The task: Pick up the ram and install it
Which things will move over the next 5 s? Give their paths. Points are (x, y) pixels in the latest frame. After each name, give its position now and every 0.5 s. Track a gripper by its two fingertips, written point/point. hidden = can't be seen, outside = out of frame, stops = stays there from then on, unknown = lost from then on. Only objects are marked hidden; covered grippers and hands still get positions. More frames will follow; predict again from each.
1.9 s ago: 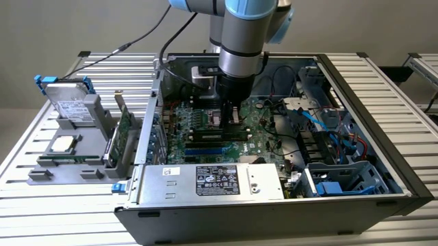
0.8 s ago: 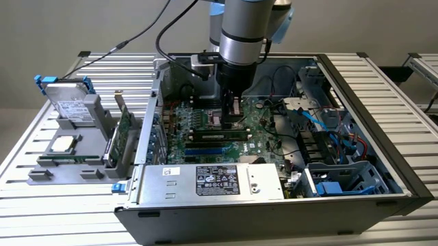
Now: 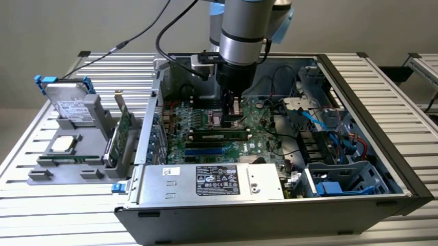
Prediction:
gripper: (225, 125)/(225, 125) (225, 125)/(225, 125) (225, 125)/(225, 125) (225, 125)/(225, 125) (229, 125)/(229, 125) (232, 125)/(232, 126) (233, 127)/(233, 127) (233, 129)/(233, 130) stops

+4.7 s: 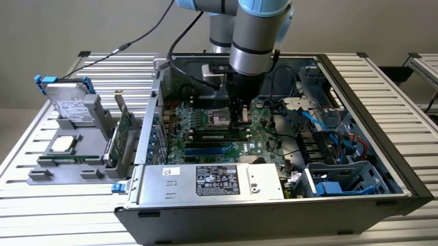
gripper: (233, 132)/(233, 132) (233, 131)/(233, 131) (233, 129)/(233, 129) (229, 129)/(229, 129) (224, 129)/(224, 129) stops

